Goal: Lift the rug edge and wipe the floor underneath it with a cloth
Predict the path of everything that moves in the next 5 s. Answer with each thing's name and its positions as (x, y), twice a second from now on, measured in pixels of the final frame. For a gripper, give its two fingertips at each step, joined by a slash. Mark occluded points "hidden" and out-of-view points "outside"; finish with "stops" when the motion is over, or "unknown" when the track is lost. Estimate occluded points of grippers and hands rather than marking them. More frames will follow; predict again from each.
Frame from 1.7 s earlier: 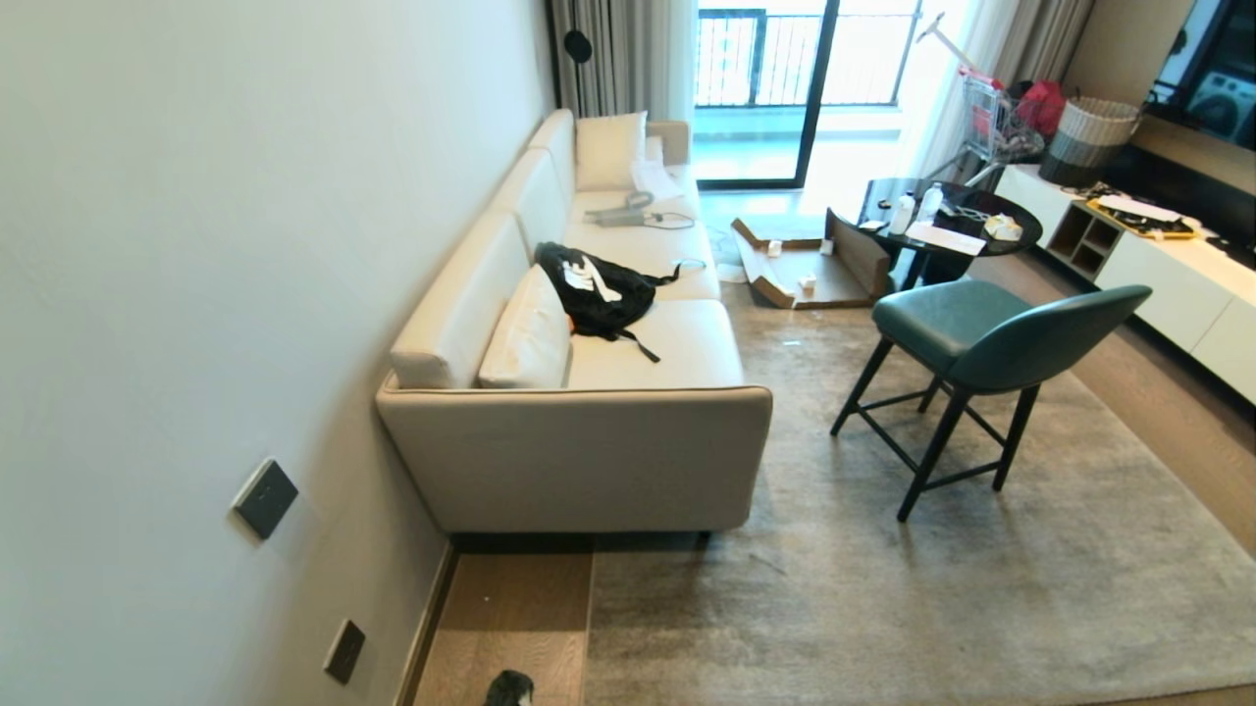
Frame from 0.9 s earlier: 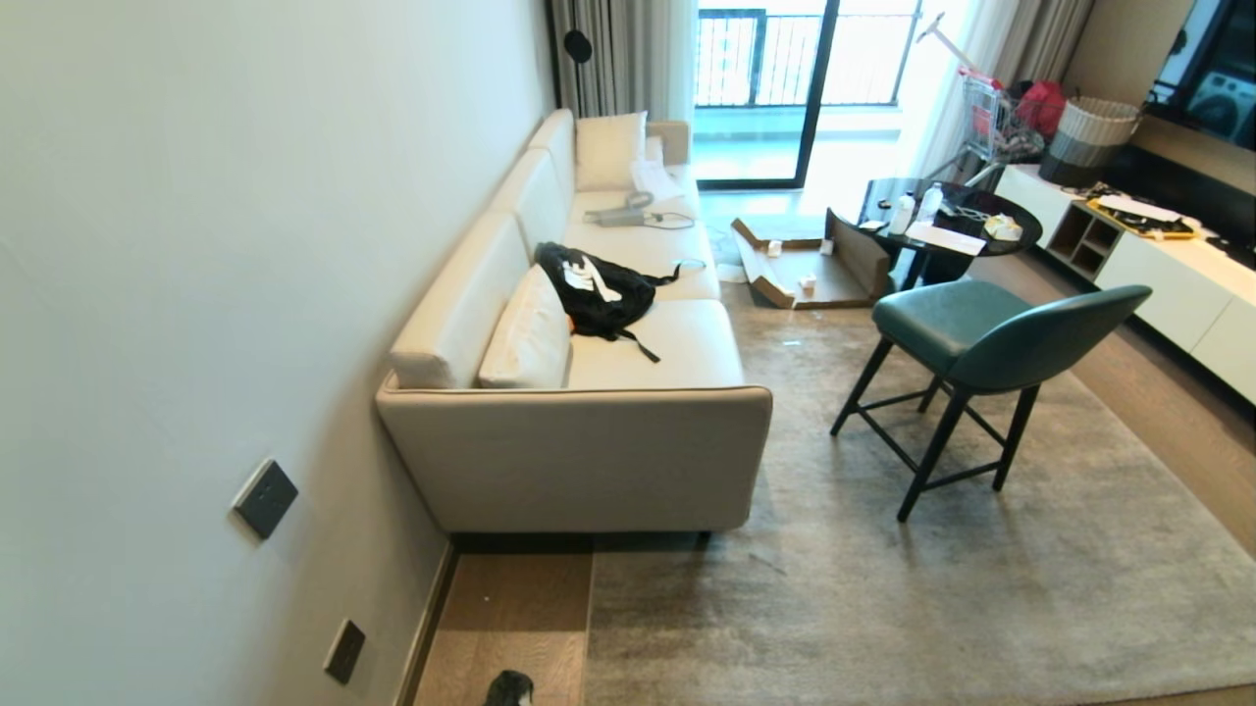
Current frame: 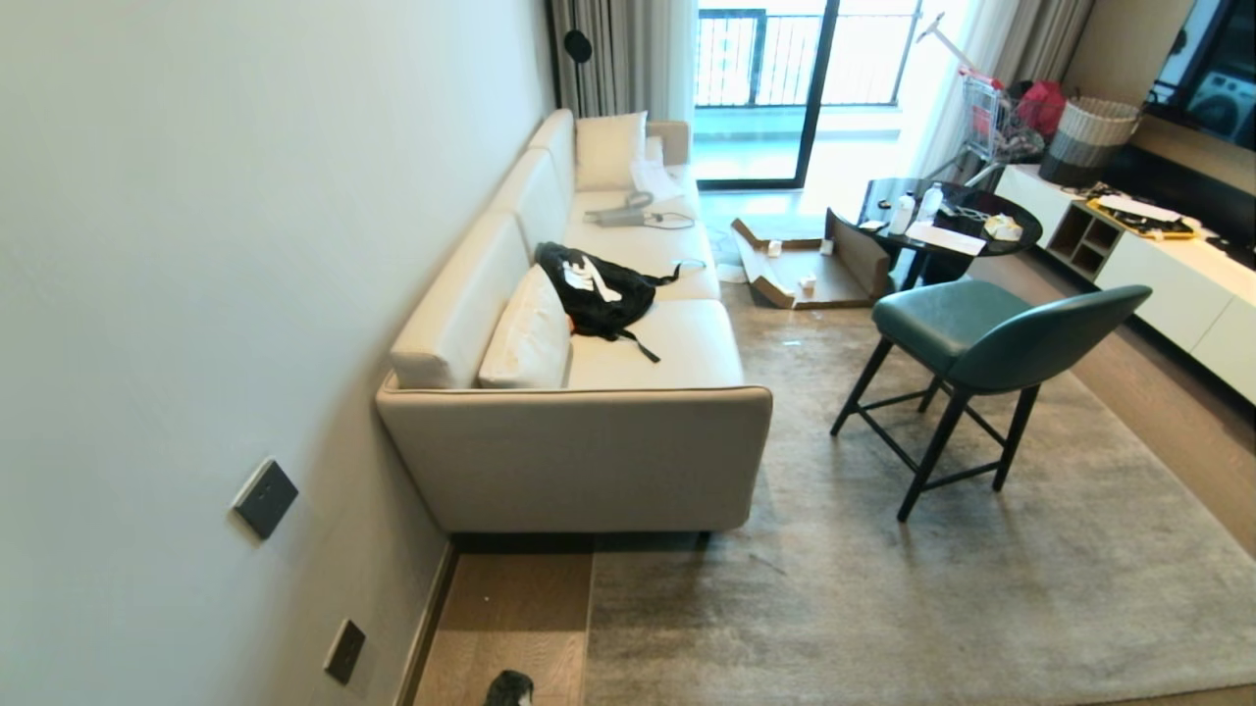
dark grey and white cloth: (504, 702) (504, 702) (504, 702) (504, 702) (501, 699) (499, 697) (495, 691) (489, 682) (481, 669) (473, 657) (469, 653)

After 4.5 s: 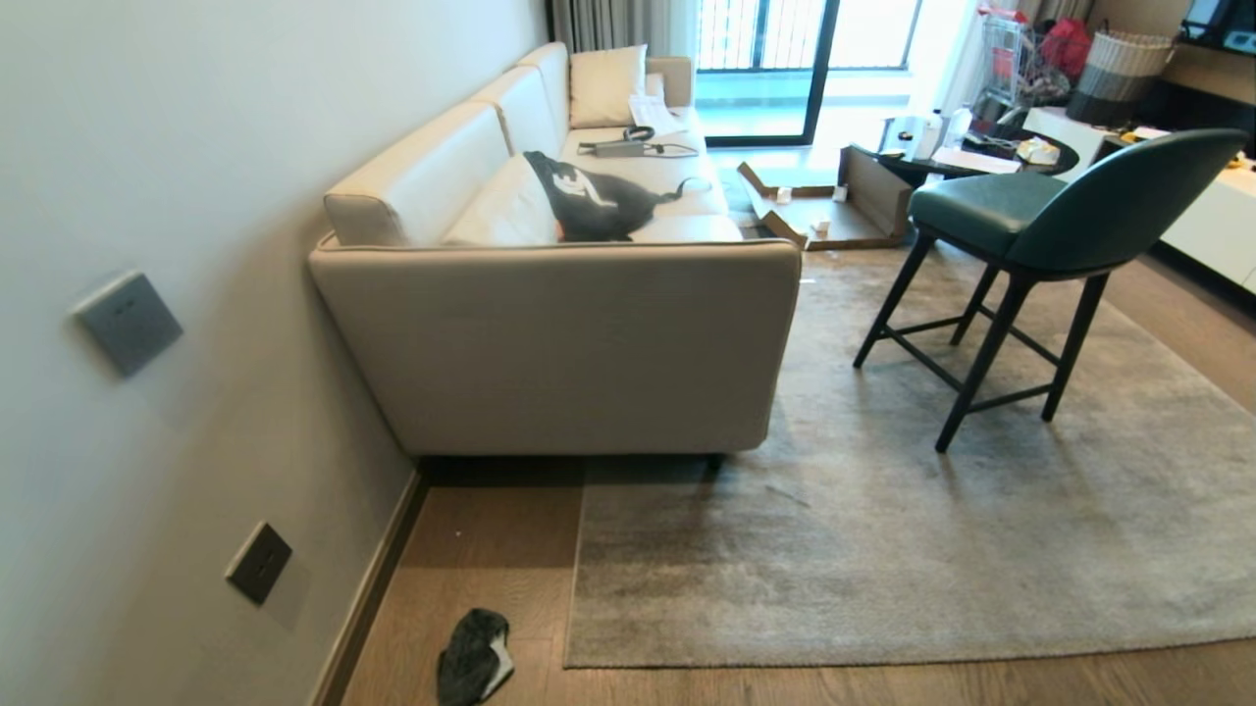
dark grey and white cloth: (473, 657) (469, 653) (469, 651) (469, 651) (469, 651) (469, 651) (469, 651) (469, 651) (469, 651) (467, 635) (465, 606)

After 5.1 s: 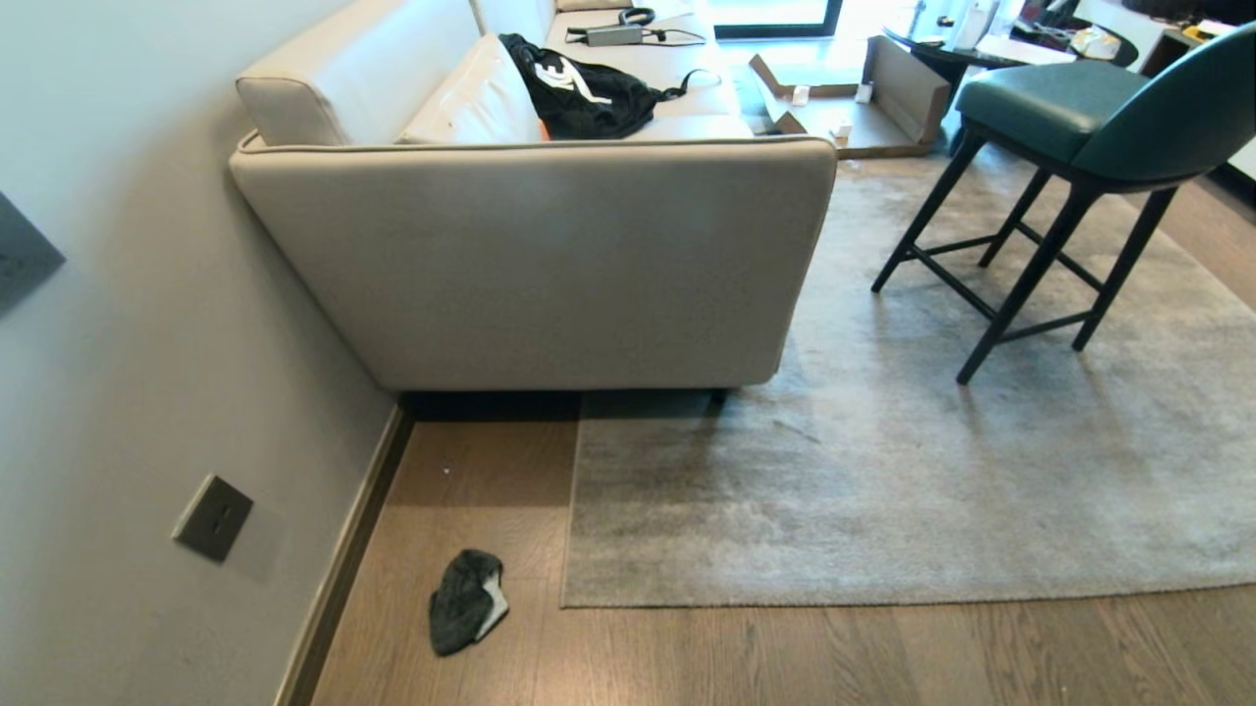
dark grey and white cloth: (465, 602) (463, 573) (459, 545) (454, 521) (447, 496) (436, 472) (424, 448) (408, 426) (389, 407) (369, 389) (349, 371)

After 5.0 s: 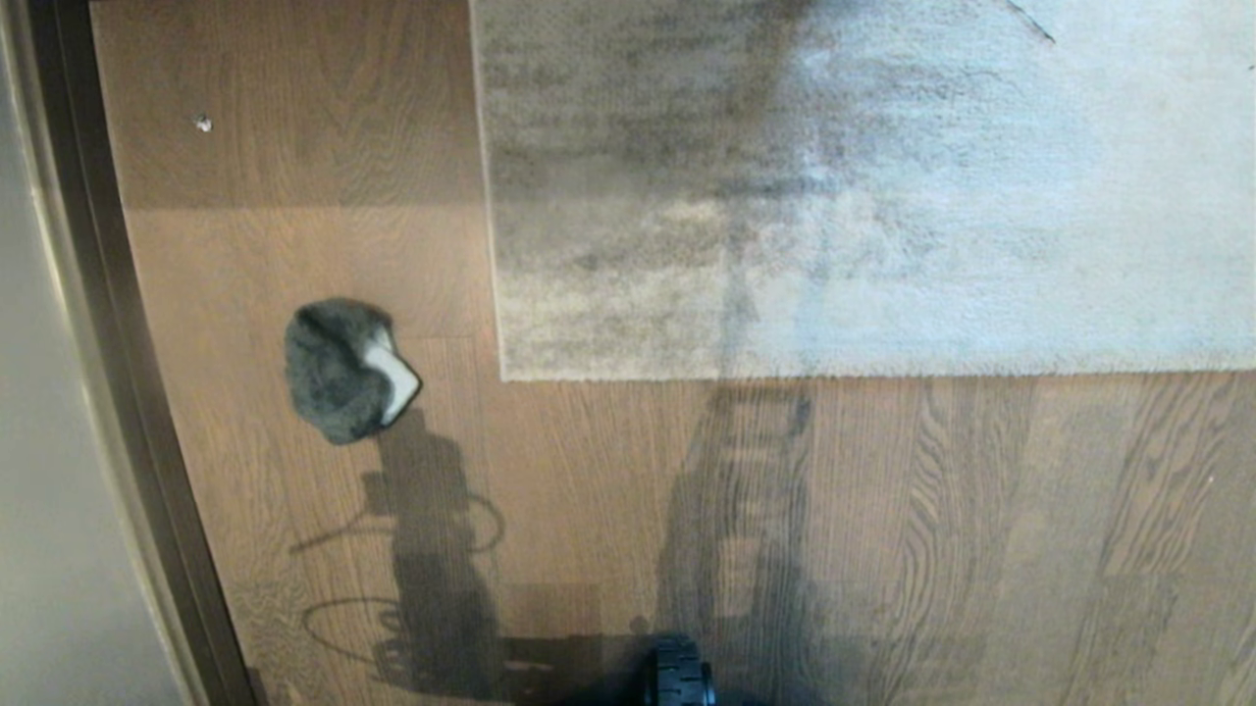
robot's left gripper: outside outside outside outside outside outside outside outside outside (45, 539)/(49, 538) (128, 426)/(132, 426)

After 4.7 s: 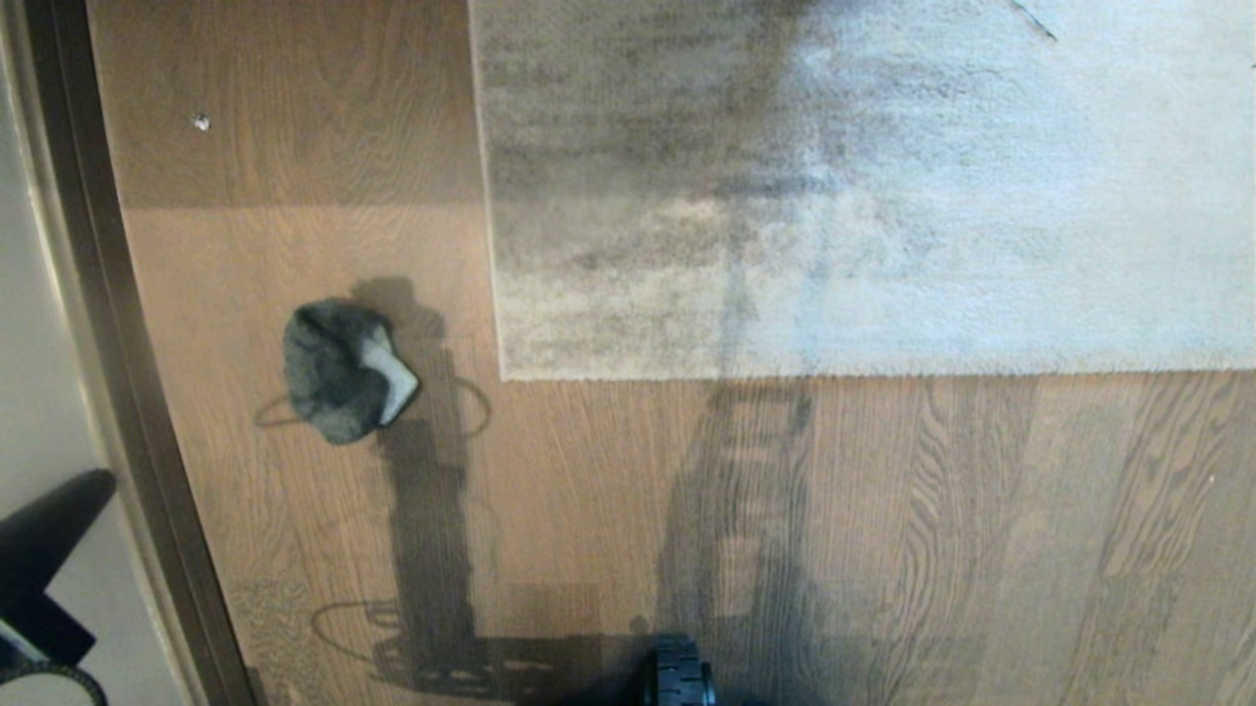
robot's left gripper: (97, 481)/(101, 481) (146, 389)/(164, 388) (150, 383)/(242, 378) (170, 373)/(282, 366) (215, 387)/(321, 382) (235, 396)/(339, 391) (241, 383)/(343, 378) (251, 374)/(349, 369) (262, 372)/(358, 368) (269, 368)/(363, 365) (280, 363)/(362, 360)

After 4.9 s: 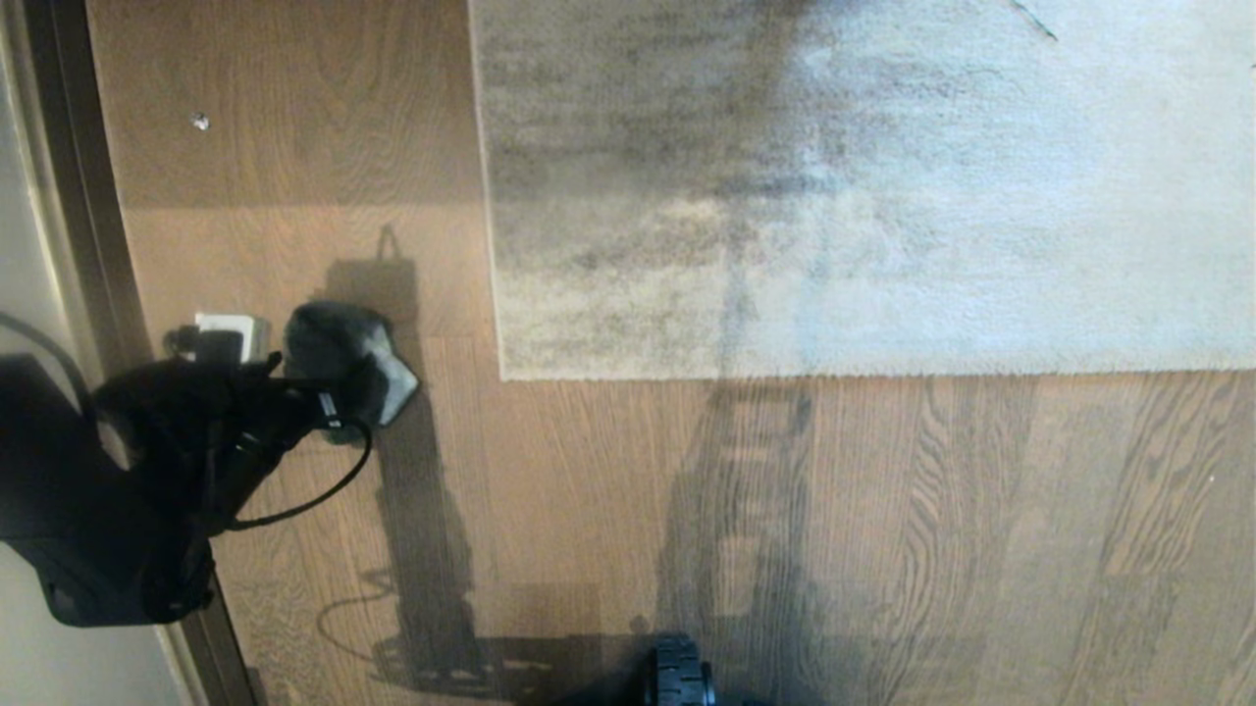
dark grey and white cloth: (349, 371) (346, 371) (343, 371) (324, 371) (270, 371) (230, 396) (205, 405) (187, 467) (169, 538) (153, 605) (147, 623)
robot's left gripper: (276, 363)/(366, 360) (310, 362)/(335, 361) (319, 358)/(324, 357) (287, 366)/(293, 366) (233, 377)/(239, 377) (187, 415)/(195, 415) (158, 422)/(166, 421) (145, 475)/(152, 475) (118, 552)/(127, 551) (97, 661)/(106, 661) outside

